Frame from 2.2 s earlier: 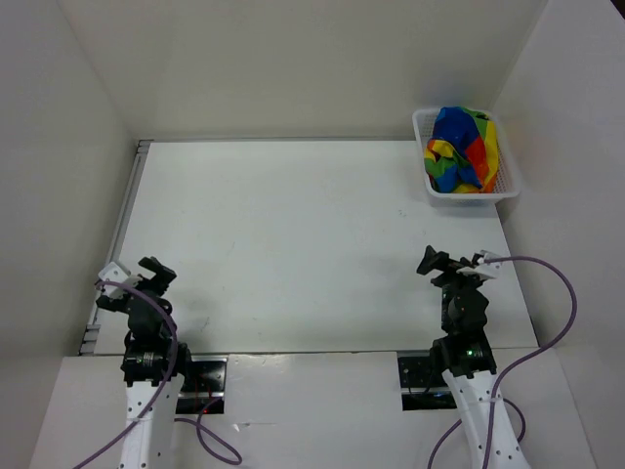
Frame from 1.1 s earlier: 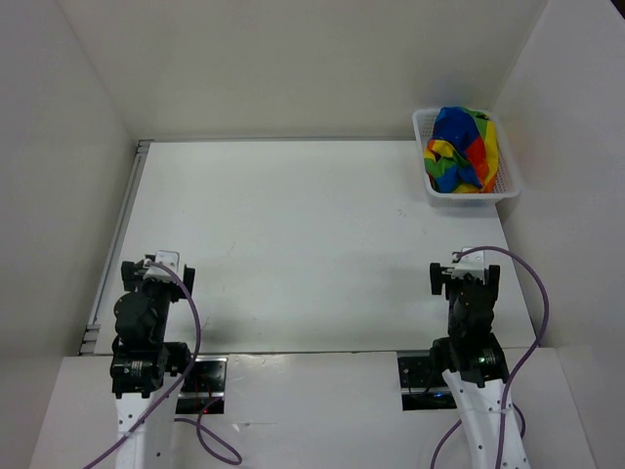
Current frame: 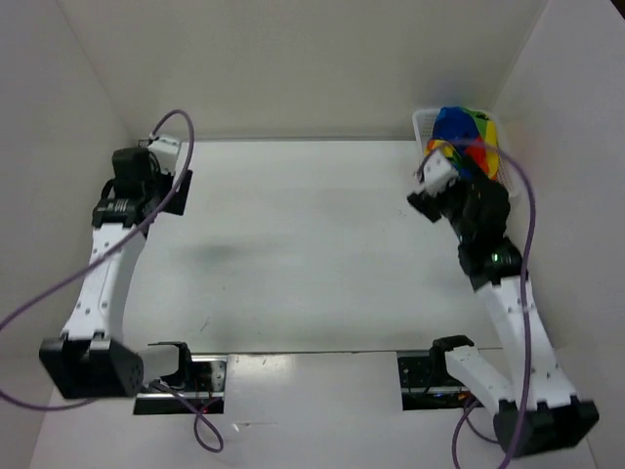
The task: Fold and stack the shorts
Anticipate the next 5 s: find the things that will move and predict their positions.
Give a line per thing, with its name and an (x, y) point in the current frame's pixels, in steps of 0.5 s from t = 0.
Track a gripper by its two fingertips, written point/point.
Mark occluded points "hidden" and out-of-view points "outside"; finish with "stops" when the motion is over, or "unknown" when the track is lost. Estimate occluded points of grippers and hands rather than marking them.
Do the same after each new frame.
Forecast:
rainbow-striped shorts: (462, 150) (462, 150) (461, 151) (460, 141) (457, 115) (377, 96) (295, 187) (293, 199) (293, 199) (293, 199) (293, 185)
robot's left gripper: (142, 188)/(179, 198) (200, 166)/(229, 174) (245, 171)/(270, 184) (245, 172)/(270, 187) (243, 161)/(268, 177) (217, 120)/(248, 136) (184, 145)/(215, 162) (278, 210)/(294, 238) (296, 234)/(316, 253) (293, 244)/(314, 264) (292, 250)/(292, 250)
robot's right gripper: (429, 191)/(463, 167) (433, 166)/(464, 165) (448, 154)/(479, 154) (448, 154)/(449, 154) (474, 89)/(474, 89) (400, 15)/(400, 15) (322, 172)/(349, 164) (367, 199)/(392, 195) (365, 209)/(388, 212) (355, 213)/(376, 215) (368, 214)/(368, 214)

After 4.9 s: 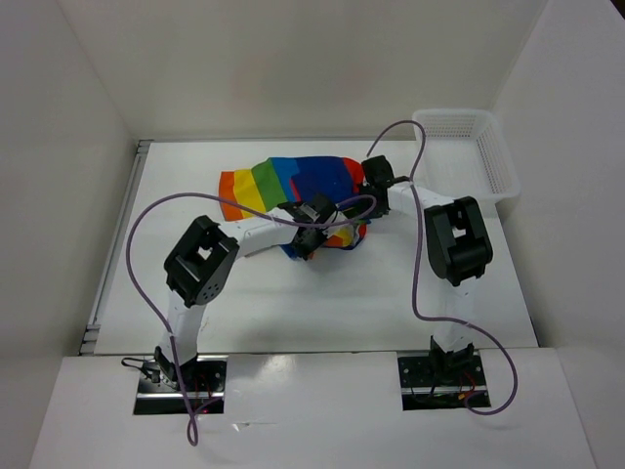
rainbow-striped shorts: (293, 199) (295, 140) (303, 169) (318, 229) (319, 229) (319, 226) (315, 200) (304, 129) (303, 162) (288, 170) (287, 192)
robot's left gripper: (301, 254)/(301, 254) (247, 163)/(247, 163) (237, 186)/(237, 186) (214, 236)/(226, 266) (240, 269)/(251, 297) (244, 285)/(251, 303) (229, 257)/(229, 257) (174, 74)/(174, 74) (180, 167)/(180, 167) (132, 85)/(132, 85) (71, 71)/(71, 71)
robot's right gripper: (365, 217)/(365, 217) (355, 149)/(355, 149) (359, 171)/(359, 171) (394, 244)/(400, 242) (408, 243)/(432, 240) (394, 262)/(408, 258) (393, 236)/(393, 236) (375, 108)/(375, 108) (361, 213)/(361, 213) (359, 172)/(359, 172) (380, 188)/(380, 188)

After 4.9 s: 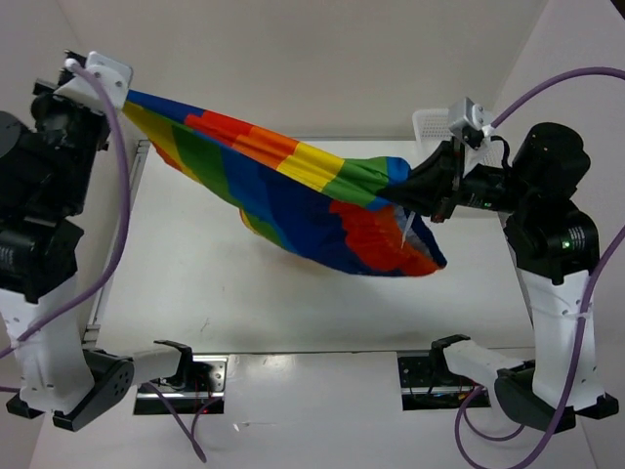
rainbow-striped shorts: (293, 191) (262, 203) (286, 213) (295, 215) (308, 236) (305, 240) (305, 245) stops
robot's left gripper: (78, 75)/(78, 75) (107, 44)/(107, 44) (212, 76)/(212, 76) (221, 111)/(221, 111) (225, 229)/(225, 229) (219, 253)/(219, 253) (218, 264)/(219, 271) (230, 218)/(237, 247) (216, 249)/(234, 268) (224, 271)/(242, 286) (225, 273)/(244, 288)
robot's right gripper: (380, 188)/(380, 188) (354, 181)/(354, 181) (359, 180)/(359, 180) (369, 192)/(369, 192) (389, 215)/(389, 215) (385, 274)/(385, 274) (389, 280)/(396, 266) (403, 248)/(423, 233) (377, 236)/(400, 229) (377, 243)/(400, 239) (386, 248)/(386, 248)

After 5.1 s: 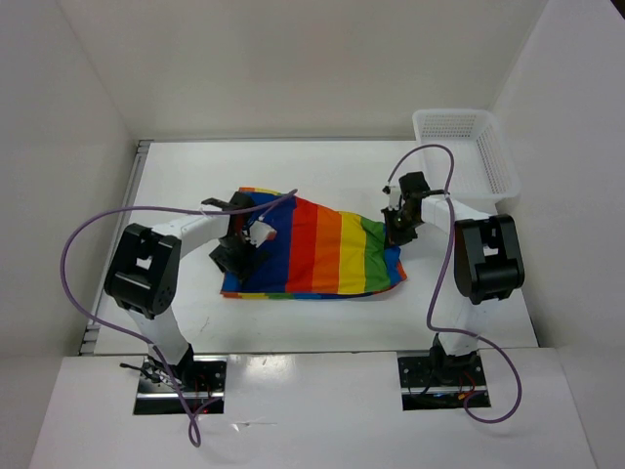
rainbow-striped shorts: (309, 247) (330, 233) (334, 238) (334, 238) (343, 228) (352, 216) (349, 205) (327, 200) (305, 194) (293, 198) (286, 200)
robot's left gripper: (225, 271)/(243, 286) (225, 225)/(246, 241) (279, 193)/(298, 209) (311, 227)/(329, 241) (352, 219)/(368, 231) (313, 177)/(333, 192) (263, 224)/(284, 232) (289, 224)/(294, 226) (290, 225)/(296, 227) (249, 205)/(264, 209) (225, 221)/(238, 222)
robot's right gripper: (386, 247)/(386, 247) (397, 206)/(397, 206) (402, 218)/(402, 218) (400, 215)/(400, 215) (396, 187)/(396, 187) (397, 188)/(397, 188) (386, 171)/(386, 171) (360, 165)/(360, 165) (298, 171)/(298, 171) (285, 182)/(285, 182) (269, 187)/(269, 187)

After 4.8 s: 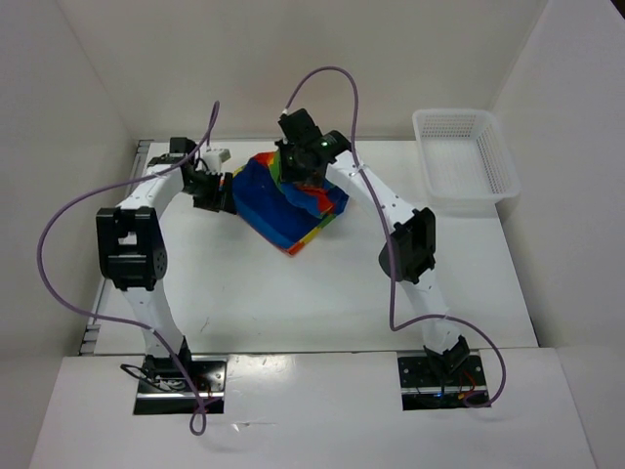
rainbow-striped shorts: (289, 199) (280, 202) (273, 206) (272, 206) (272, 206) (272, 206) (274, 207) (273, 210) (272, 210) (281, 202) (359, 146)
robot's left gripper: (221, 211)/(237, 213) (241, 216)/(249, 217) (229, 212)/(238, 213) (225, 212)/(236, 212) (219, 198)/(233, 199) (205, 172)/(227, 176) (267, 201)/(286, 214) (250, 221)/(264, 231) (251, 227)/(265, 236) (250, 226)/(266, 237) (250, 175)/(271, 189)
robot's right gripper: (281, 181)/(281, 181) (243, 199)/(255, 198) (211, 214)/(229, 205) (242, 188)/(242, 188) (262, 222)/(262, 222) (246, 208)/(255, 201) (324, 151)/(340, 149) (316, 200)/(333, 200) (310, 217)/(322, 218) (316, 211)/(316, 211) (364, 139)/(364, 139)

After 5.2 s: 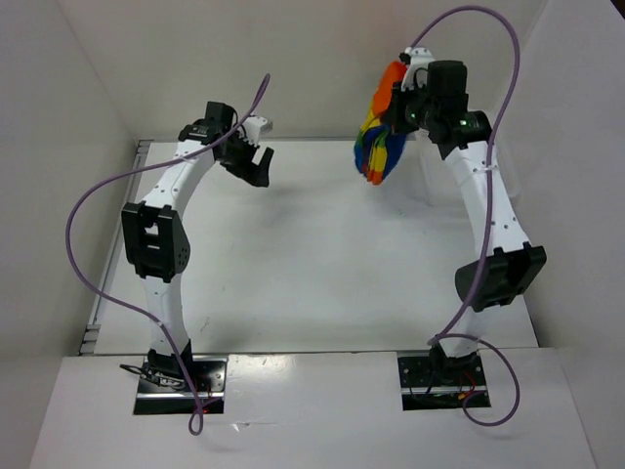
rainbow-striped shorts: (383, 129) (336, 230) (301, 227) (313, 200) (344, 189) (341, 205) (310, 222) (297, 227) (297, 227) (292, 230) (289, 232)
robot's left gripper: (248, 172)/(269, 185) (252, 198)/(273, 208) (230, 206)/(251, 209) (273, 213)/(288, 215) (340, 205)/(354, 211) (319, 213)/(340, 217) (242, 210)/(264, 203) (215, 217)/(237, 209) (258, 210)/(275, 218) (268, 258)/(279, 266) (266, 269)/(281, 283)
robot's right gripper: (382, 118)/(382, 118) (300, 215)/(300, 215) (256, 232)/(256, 232) (304, 165)/(304, 165) (313, 163)/(313, 163) (308, 188)/(308, 188) (269, 222)/(269, 222) (243, 266)/(250, 242) (300, 214)/(300, 214) (312, 258)/(312, 258) (318, 262)/(318, 262)

